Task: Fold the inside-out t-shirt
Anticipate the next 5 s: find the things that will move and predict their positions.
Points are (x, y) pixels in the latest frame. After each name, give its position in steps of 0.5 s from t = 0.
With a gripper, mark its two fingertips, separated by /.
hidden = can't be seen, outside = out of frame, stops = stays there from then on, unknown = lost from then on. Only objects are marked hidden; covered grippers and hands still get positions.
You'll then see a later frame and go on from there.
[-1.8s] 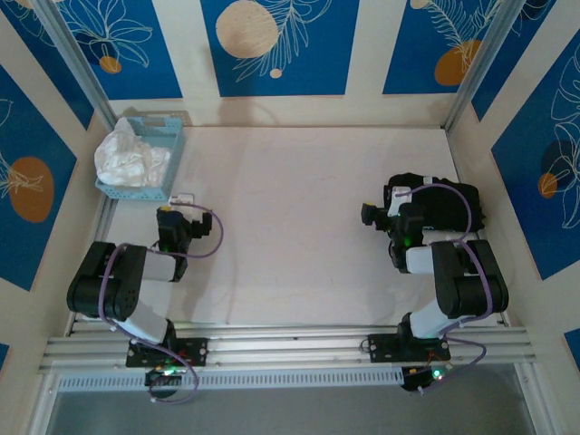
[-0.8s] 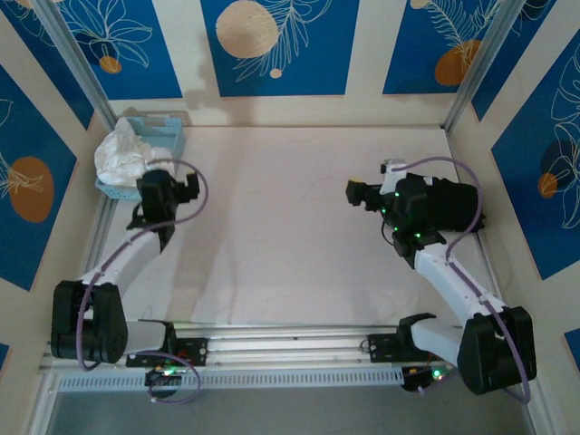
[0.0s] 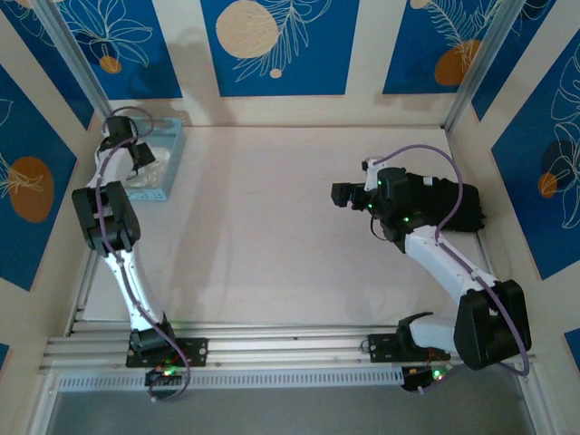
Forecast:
white t-shirt: (130, 163) (135, 160) (215, 175) (285, 213) (289, 219) (290, 219) (292, 219) (285, 200) (272, 173) (281, 187) (295, 210)
robot's left gripper: (122, 164)/(144, 154) (125, 138)/(125, 137) (120, 14)/(120, 13) (280, 148)/(298, 152) (229, 230)/(251, 232) (231, 238)/(242, 238) (252, 229)/(252, 229) (234, 191)/(234, 191) (171, 75)/(171, 75) (260, 184)/(260, 184) (271, 218)/(286, 222)
robot's right gripper: (343, 182)/(372, 183) (345, 179)/(375, 181) (354, 167)/(386, 169) (354, 183)/(384, 186) (316, 236)/(340, 235) (301, 212)/(320, 211) (310, 201)/(311, 201) (331, 166)/(332, 166) (371, 92)/(372, 92) (367, 163)/(368, 163) (369, 169)/(369, 169)

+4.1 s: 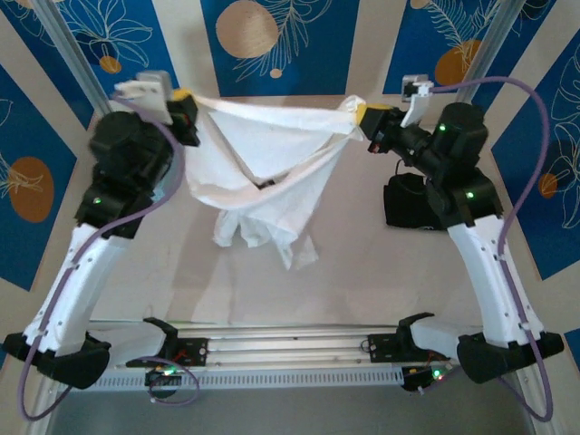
white t-shirt: (269, 168) (284, 191) (298, 215) (303, 200) (302, 159) (302, 119) (293, 106) (284, 93) (281, 148) (278, 195) (278, 199)
robot's left gripper: (188, 92)/(188, 92) (261, 193)/(266, 194) (272, 220)/(287, 224) (279, 207)/(285, 209) (256, 145)/(256, 145) (151, 34)/(151, 34) (185, 100)/(185, 100) outside (163, 138)/(163, 138) (221, 259)/(235, 261) (289, 245)/(300, 260)
robot's right gripper: (368, 104)/(369, 104) (368, 170)/(369, 170) (368, 168)/(369, 169) (368, 168)/(369, 168) (381, 126)/(382, 126) (436, 67)/(437, 67) (396, 102)/(396, 102) outside (366, 117)/(367, 117) (365, 226)/(366, 227) (373, 220)/(374, 221)

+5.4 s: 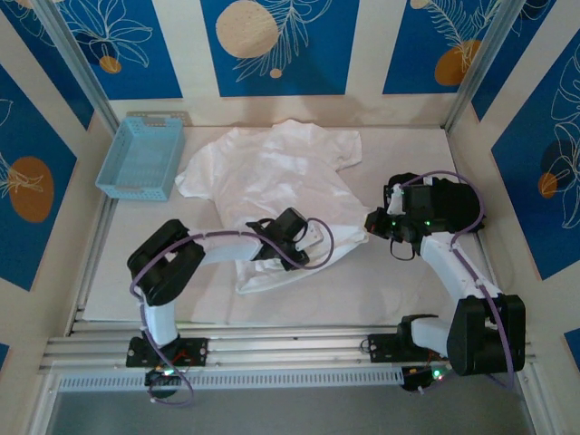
white t-shirt: (278, 199) (278, 198) (280, 197) (279, 195) (285, 196) (286, 207) (294, 205) (301, 204) (300, 206) (296, 206) (293, 204)
robot's left gripper: (300, 246)/(306, 256) (304, 243)/(304, 243) (295, 204)/(295, 204) (295, 198)/(295, 198) (312, 199)/(312, 199) (320, 173)/(320, 173) (271, 126)/(271, 126) (218, 152)/(218, 152) (226, 200)/(235, 200) (272, 196)/(285, 202) (251, 178)/(251, 178)
robot's right gripper: (373, 221)/(373, 221) (373, 221)/(374, 221) (354, 209)/(370, 211) (293, 247)/(300, 241) (284, 208)/(294, 203) (290, 204)/(309, 199) (308, 205)/(308, 205) (304, 176)/(305, 176) (288, 165)/(289, 165) (289, 175)/(290, 174) (310, 154)/(311, 153)

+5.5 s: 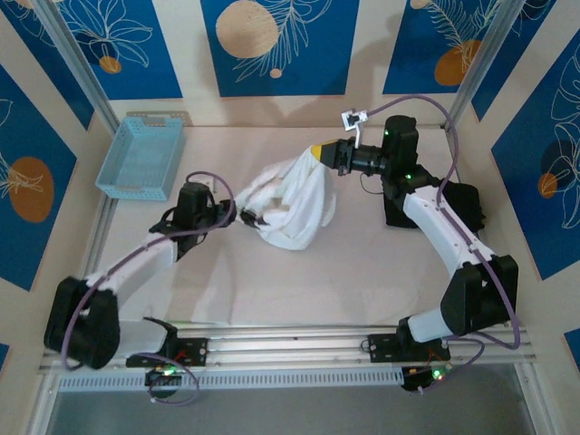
white t-shirt: (290, 202) (305, 211) (306, 207) (300, 195) (302, 208) (303, 211) (306, 187) (310, 179) (313, 209) (308, 210) (305, 213)
robot's left gripper: (214, 203)/(232, 202) (272, 198)/(288, 206) (265, 165)/(265, 165) (218, 158)/(219, 158) (243, 208)/(259, 209) (268, 193)/(273, 193) (254, 127)/(254, 127) (253, 145)/(253, 145) (258, 175)/(258, 175) (256, 177)/(256, 177) (222, 192)/(224, 192)
robot's right gripper: (315, 144)/(316, 144) (316, 155)/(316, 155) (343, 127)/(344, 127) (338, 125)/(338, 125) (314, 150)/(314, 150) (316, 154)/(316, 154) (348, 121)/(349, 120) (357, 116)/(358, 116) (335, 184)/(348, 180) (309, 214)/(326, 205) (311, 191)/(311, 191)

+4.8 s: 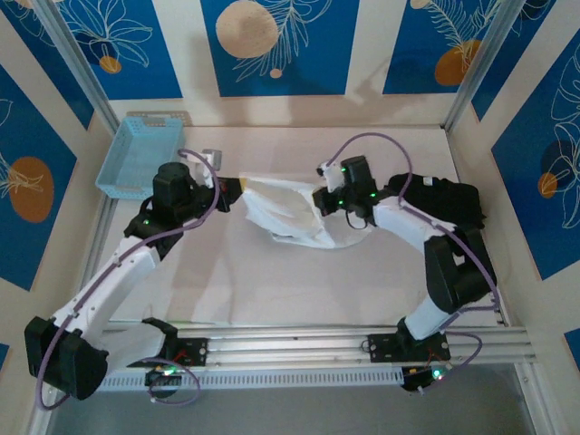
white t-shirt: (304, 211) (305, 215) (306, 219) (306, 223) (297, 223) (293, 223) (298, 231) (305, 241) (303, 241) (302, 236) (299, 226)
robot's left gripper: (242, 179)/(242, 179) (219, 211)/(238, 216) (279, 228)/(288, 236) (291, 216)/(291, 216) (286, 204)/(286, 204) (282, 208)/(282, 208) (259, 205)/(262, 205) (262, 222)/(273, 229) (282, 224)/(283, 225) (279, 205)/(279, 205) (262, 196)/(262, 196)
robot's right gripper: (318, 194)/(319, 194) (302, 207)/(302, 207) (304, 208)/(304, 209) (311, 197)/(312, 197) (311, 220)/(324, 214) (304, 220)/(305, 220) (298, 216)/(299, 216) (297, 214)/(297, 214) (297, 215)/(298, 214) (301, 208)/(302, 208) (311, 188)/(321, 184)

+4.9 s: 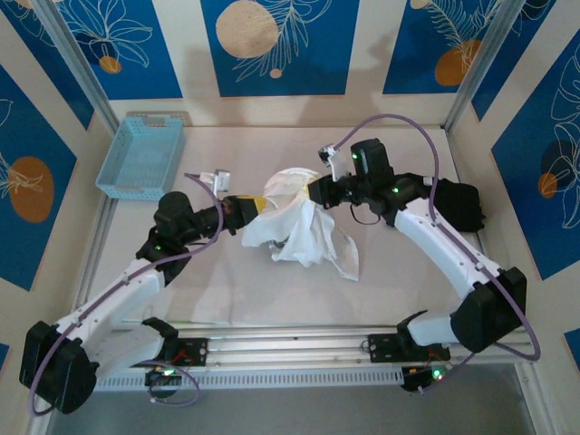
white t-shirt: (300, 223) (295, 240) (295, 239) (294, 239) (295, 238) (297, 238) (298, 238) (299, 238) (299, 238) (296, 234) (300, 240)
robot's left gripper: (264, 198)/(264, 198) (262, 198)/(262, 198) (262, 200)/(262, 200) (250, 191)/(254, 192) (248, 210)/(263, 220) (281, 214)/(290, 232) (288, 207)/(292, 220) (282, 201)/(287, 213) (291, 206)/(291, 207) (268, 194)/(269, 194) (261, 214)/(261, 214)
robot's right gripper: (310, 186)/(313, 185) (296, 212)/(306, 202) (281, 215)/(284, 211) (289, 188)/(289, 188) (292, 179)/(292, 179) (291, 180)/(292, 180) (294, 178)/(295, 178) (297, 177)/(297, 177) (298, 178)/(298, 178) (309, 169)/(309, 169) (310, 177)/(311, 177)

